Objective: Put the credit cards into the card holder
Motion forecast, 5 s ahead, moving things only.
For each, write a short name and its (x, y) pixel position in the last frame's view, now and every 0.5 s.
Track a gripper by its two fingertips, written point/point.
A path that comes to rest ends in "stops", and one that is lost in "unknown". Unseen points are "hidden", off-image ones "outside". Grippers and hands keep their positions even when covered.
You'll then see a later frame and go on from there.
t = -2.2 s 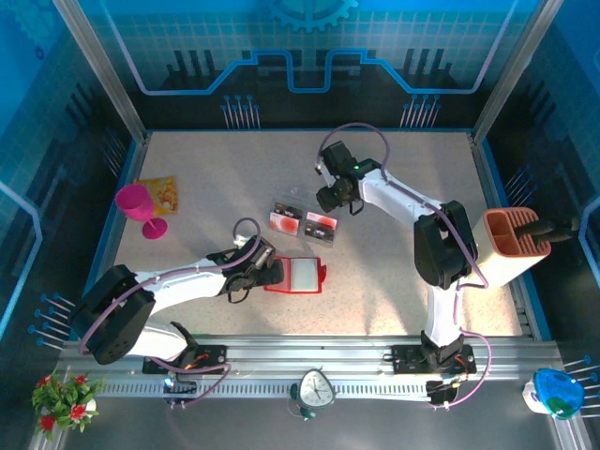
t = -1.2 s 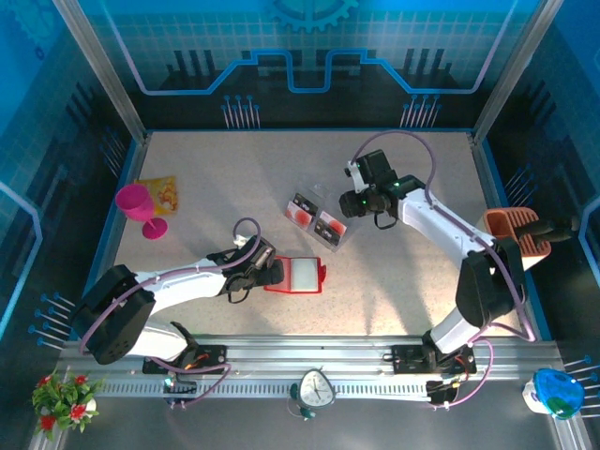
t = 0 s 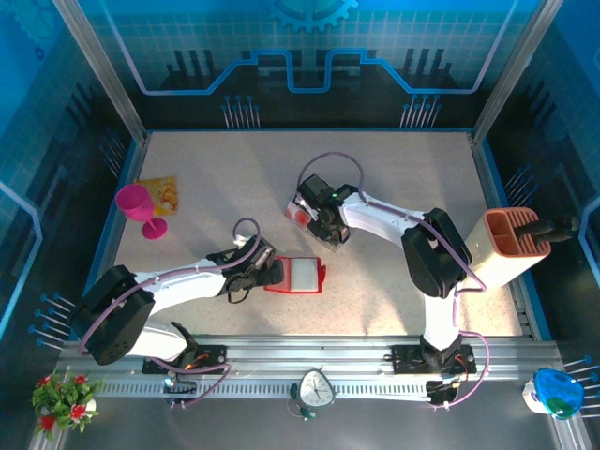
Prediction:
black credit card: (327, 233) (320, 233) (318, 225) (308, 251) (297, 259) (296, 263) (296, 265) (294, 268) (294, 272) (293, 275) (289, 276)
robot's right gripper: (324, 232)/(330, 226) (326, 230)/(326, 229) (319, 223)/(319, 222) (311, 246)/(311, 246) (304, 256)/(304, 256) (302, 262)/(302, 262) (302, 263)/(303, 263) (300, 267)/(301, 267) (302, 272)/(303, 272) (301, 274)/(301, 274) (290, 275)/(291, 275)

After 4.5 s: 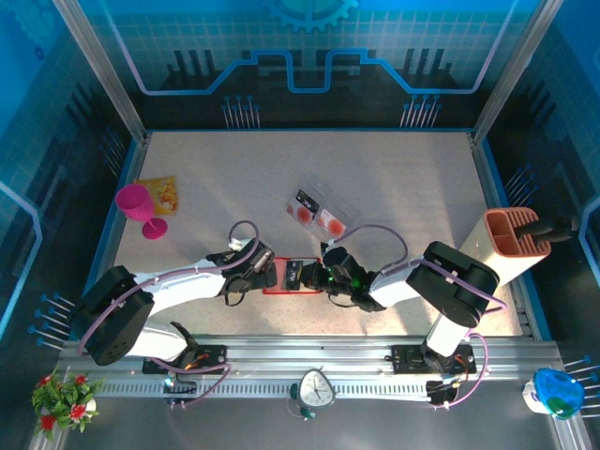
black credit card: (293, 275) (289, 276) (285, 277) (281, 277) (277, 277) (274, 277) stops
robot's left gripper: (235, 279)/(267, 275) (235, 279)/(267, 275) (235, 278)/(267, 274) (228, 284)/(260, 277) (228, 283)/(260, 277) (225, 284)/(257, 276) (221, 287)/(253, 278) (221, 286)/(253, 278) (222, 286)/(254, 277) (239, 267)/(270, 258) (257, 276)/(287, 269)
robot's right gripper: (301, 274)/(301, 274) (290, 275)/(290, 275) (295, 277)/(299, 277) (290, 275)/(291, 275) (281, 277)/(282, 277) (283, 272)/(283, 272) (285, 276)/(286, 276) (281, 277)/(282, 277) (284, 271)/(286, 271) (304, 269)/(305, 269) (309, 266)/(309, 266)

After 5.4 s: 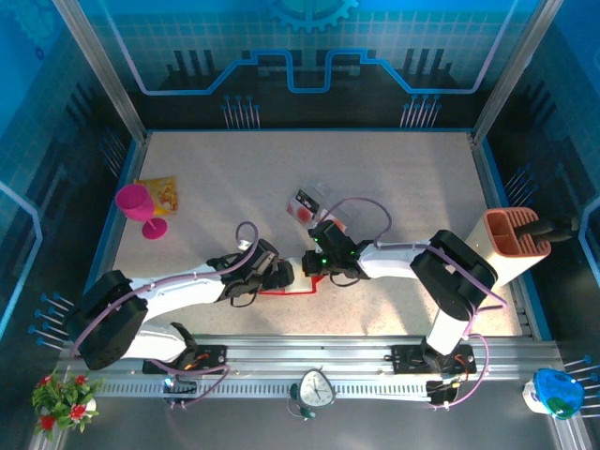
robot's left gripper: (256, 280)/(287, 274) (256, 280)/(286, 275) (255, 280)/(285, 274) (255, 280)/(285, 274) (255, 280)/(285, 275) (255, 280)/(280, 277) (255, 280)/(277, 278) (255, 280)/(278, 277) (249, 276)/(279, 271) (232, 268)/(262, 259) (223, 268)/(253, 258)
robot's right gripper: (305, 266)/(306, 266) (300, 266)/(301, 266) (298, 268)/(299, 268) (302, 265)/(303, 265) (292, 266)/(292, 266) (289, 267)/(289, 267) (292, 266)/(299, 267) (287, 267)/(295, 268) (284, 268)/(292, 270) (267, 265)/(279, 267) (250, 270)/(263, 272)

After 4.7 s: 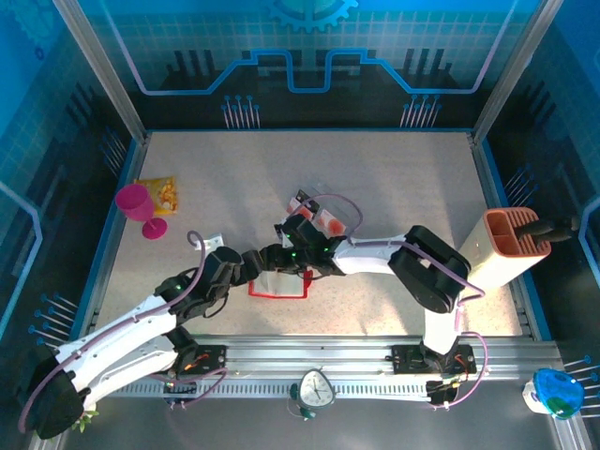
robot's left gripper: (224, 268)/(254, 258) (222, 268)/(253, 257) (225, 268)/(255, 257) (227, 276)/(258, 267) (228, 279)/(260, 270) (232, 278)/(263, 270) (240, 273)/(271, 266) stops
robot's right gripper: (258, 264)/(271, 266) (249, 270)/(262, 272) (272, 250)/(284, 252) (304, 263)/(318, 262) (312, 268)/(313, 268) (323, 264)/(324, 264) (325, 258)/(332, 258) (322, 218)/(333, 216) (323, 216)/(334, 211) (329, 219)/(337, 215) (330, 217)/(330, 217)

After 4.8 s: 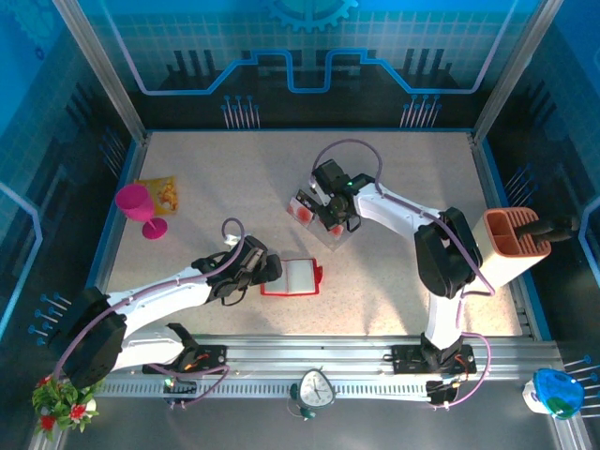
red and white credit card: (330, 225) (320, 238) (309, 252) (299, 261) (292, 265) (292, 266) (292, 268) (292, 271) (292, 274) (292, 277) (288, 277)
robot's left gripper: (242, 272)/(274, 266) (242, 272)/(274, 265) (241, 280)/(273, 275) (238, 282)/(271, 278) stops
robot's right gripper: (332, 217)/(333, 217) (326, 208)/(327, 207) (318, 243)/(318, 243) (306, 255)/(307, 255) (300, 261)/(301, 261) (299, 263)/(300, 263) (301, 265)/(301, 265) (301, 266)/(301, 266) (299, 268)/(299, 268) (301, 273)/(301, 273) (298, 274)/(299, 274)

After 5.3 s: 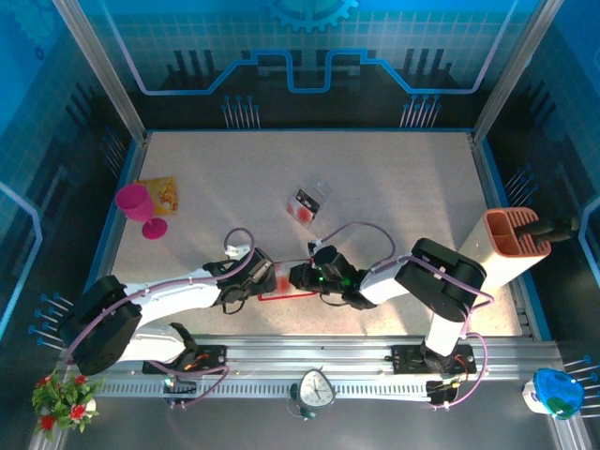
robot's left gripper: (234, 284)/(266, 278) (228, 285)/(260, 278) (221, 290)/(253, 281) (220, 290)/(252, 282) (220, 290)/(253, 282) (220, 290)/(253, 282) (220, 290)/(253, 282) (221, 289)/(254, 280) (233, 266)/(264, 257) (253, 274)/(285, 269) (255, 279)/(286, 274)
robot's right gripper: (290, 275)/(291, 276) (289, 272)/(293, 271) (289, 276)/(290, 275) (278, 280)/(279, 280) (281, 271)/(281, 270) (284, 274)/(285, 274) (281, 278)/(282, 278) (282, 273)/(282, 273) (302, 260)/(306, 260) (303, 266)/(305, 266) (304, 267)/(305, 266)

